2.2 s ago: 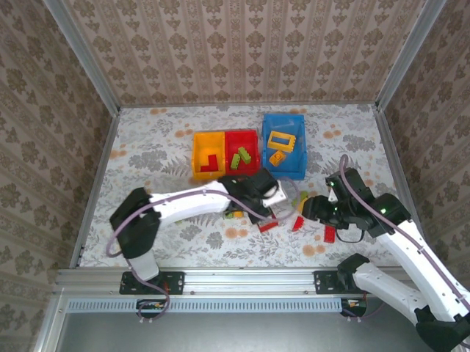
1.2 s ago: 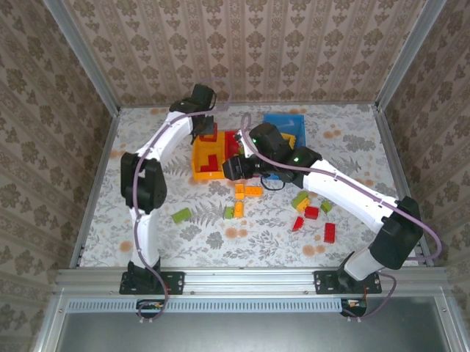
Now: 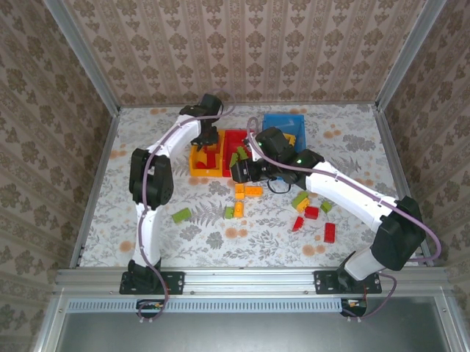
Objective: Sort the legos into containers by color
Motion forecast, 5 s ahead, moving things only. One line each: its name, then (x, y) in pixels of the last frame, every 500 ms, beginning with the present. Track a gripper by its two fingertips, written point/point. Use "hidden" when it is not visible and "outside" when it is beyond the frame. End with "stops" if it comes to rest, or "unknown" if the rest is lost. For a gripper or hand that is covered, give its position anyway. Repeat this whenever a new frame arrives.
robot's left gripper: (202, 142)/(205, 142) (198, 148)/(212, 148) (197, 179)/(212, 179) (195, 188)/(209, 188) (195, 194)/(209, 194) (198, 195)/(212, 196) (217, 186)/(230, 189) (240, 177)/(253, 184) (235, 179)/(249, 186) (186, 196)/(202, 195) (174, 222)/(186, 206)
robot's right gripper: (233, 173)/(246, 170) (250, 180)/(264, 177) (254, 204)/(273, 196) (252, 201)/(267, 186) (245, 193)/(254, 182) (248, 197)/(255, 190) (265, 174)/(272, 170) (277, 159)/(285, 158) (274, 162)/(289, 160) (258, 175)/(275, 169) (231, 211)/(245, 198)

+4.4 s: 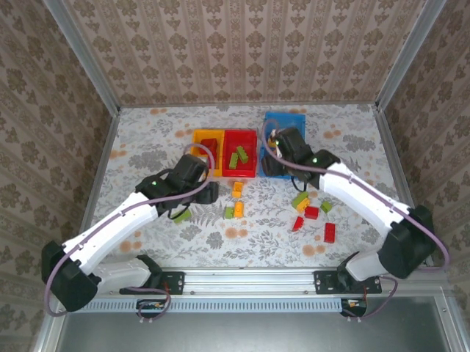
long green lego brick: (181, 216) (181, 216) (181, 216) (182, 215) (183, 209) (183, 199) hidden (236, 163) (237, 162) stops
robot's left gripper: (198, 189)/(214, 191) (172, 220)/(186, 207) (181, 224)/(184, 203) (182, 221)/(182, 207) (182, 219)/(182, 213) (194, 179)/(198, 174) (234, 151)/(241, 150) (237, 158)/(247, 158) (231, 151)/(245, 150) (209, 178)/(224, 178) (194, 188)/(209, 189)
robot's right gripper: (267, 163)/(284, 159) (232, 209)/(245, 196) (229, 211)/(242, 198) (225, 211)/(238, 198) (225, 210)/(238, 198) (249, 168)/(265, 162) (256, 161)/(272, 160) (261, 164)/(278, 164) (263, 167)/(279, 166) (268, 174)/(286, 173) (234, 193)/(254, 191)

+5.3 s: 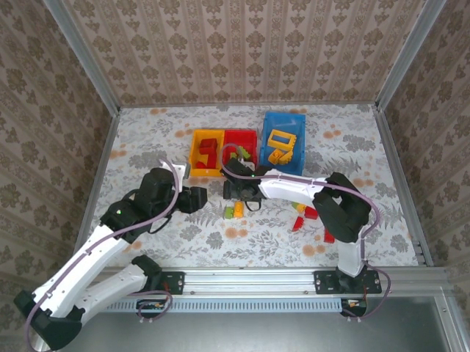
small red sloped lego: (298, 224) (298, 224) (298, 224) (298, 224) (298, 224) (298, 224) (298, 224) hidden hidden (205, 158) hidden
robot's left gripper: (189, 189)/(204, 191) (186, 194)/(202, 196) (194, 188)/(210, 190) (224, 176)/(238, 181) (239, 183)/(252, 190) (277, 199)/(287, 211) (295, 219)/(307, 231) (295, 224)/(301, 229) (251, 183)/(256, 185) (202, 158)/(207, 158) (201, 156)/(212, 157)
robot's right gripper: (230, 192)/(250, 194) (232, 189)/(243, 191) (247, 185)/(254, 186) (282, 159)/(287, 161) (278, 159)/(291, 165) (298, 147)/(314, 154) (346, 170)/(365, 183) (347, 175)/(366, 187) (313, 169)/(332, 175) (242, 178)/(259, 175) (239, 174)/(257, 170)

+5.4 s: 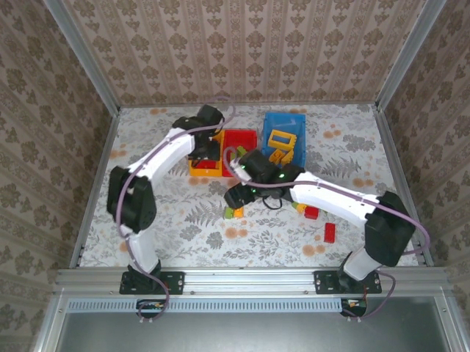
small green lego brick: (229, 213) hidden hidden hidden hidden hidden hidden (236, 147) stops
robot's left gripper: (198, 156)/(212, 156) (170, 206)/(184, 200) (183, 222)/(193, 216) (186, 216)/(195, 211) (190, 197)/(198, 191) (202, 185)/(212, 181) (209, 179)/(220, 178) (217, 161)/(232, 163) (218, 166)/(233, 169) (233, 178)/(247, 183) (278, 196)/(290, 207)
robot's right gripper: (229, 199)/(245, 189) (221, 216)/(230, 200) (225, 219)/(232, 205) (228, 214)/(231, 207) (230, 176)/(235, 170) (232, 159)/(239, 155) (236, 141)/(243, 138) (233, 139)/(243, 136) (229, 139)/(241, 135) (257, 156)/(271, 151) (318, 180)/(336, 185)

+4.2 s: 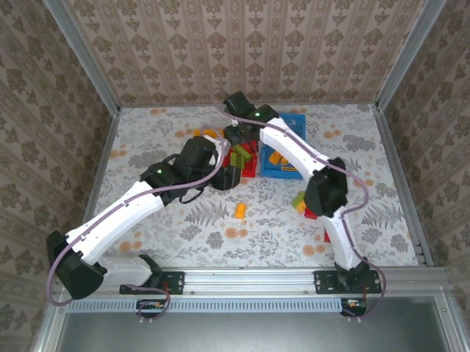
long red lego brick: (330, 232) (330, 232) (330, 232) (330, 232) (330, 232) (330, 235) hidden hidden hidden (204, 164) (206, 163)
robot's left gripper: (223, 171)/(238, 174) (247, 184)/(261, 191) (294, 204)/(305, 216) (315, 209)/(324, 223) (329, 221)/(341, 234) (324, 226)/(336, 238) (320, 228)/(327, 235) (305, 223)/(310, 229) (269, 211)/(275, 216) (205, 169)/(212, 169) (206, 157)/(213, 157)
robot's right gripper: (232, 138)/(245, 134) (278, 170)/(293, 167) (332, 183)/(350, 192) (350, 196)/(367, 210) (369, 175)/(391, 195) (370, 177)/(393, 198) (366, 179)/(388, 199) (357, 179)/(377, 195) (334, 178)/(352, 188) (253, 191)/(269, 187) (232, 182)/(248, 176)

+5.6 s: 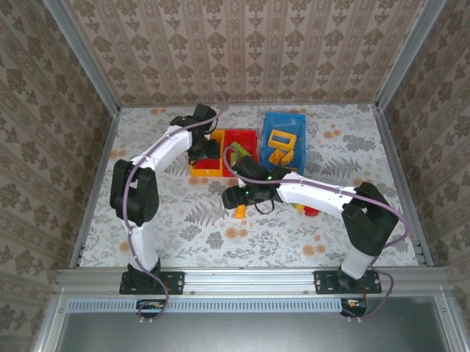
orange rounded lego brick: (240, 210) (240, 210) (240, 210) hidden (283, 163) stops
robot's left gripper: (201, 157)/(214, 157) (202, 166)/(216, 166) (201, 183)/(214, 184) (235, 176)/(247, 179) (250, 177)/(262, 181) (253, 181)/(265, 186) (281, 191)/(292, 197) (307, 201)/(318, 210) (313, 205)/(319, 217) (314, 202)/(320, 216) (313, 201)/(319, 215)
robot's right gripper: (228, 201)/(244, 197) (235, 212)/(251, 213) (239, 210)/(247, 210) (274, 168)/(282, 169) (278, 160)/(290, 162) (278, 150)/(293, 153) (316, 179)/(333, 184) (345, 196)/(363, 206) (354, 205)/(376, 218) (347, 215)/(369, 229) (346, 216)/(368, 230)

